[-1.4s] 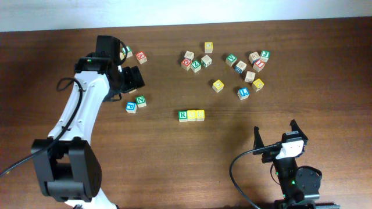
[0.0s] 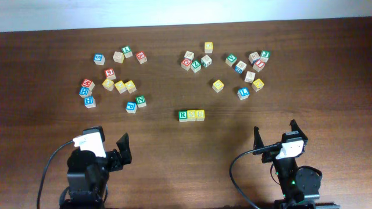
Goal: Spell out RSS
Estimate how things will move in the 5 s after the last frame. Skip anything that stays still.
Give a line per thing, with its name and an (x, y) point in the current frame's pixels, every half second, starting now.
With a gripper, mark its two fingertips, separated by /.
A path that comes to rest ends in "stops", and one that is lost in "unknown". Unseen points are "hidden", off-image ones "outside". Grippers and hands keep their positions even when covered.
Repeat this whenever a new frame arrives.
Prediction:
robot's left gripper: (92, 142)/(123, 136) (82, 147)/(114, 140) (84, 149)/(118, 145) (89, 135)/(121, 133) (91, 135)/(123, 132) (94, 134)/(125, 132) (90, 135)/(121, 131) stops

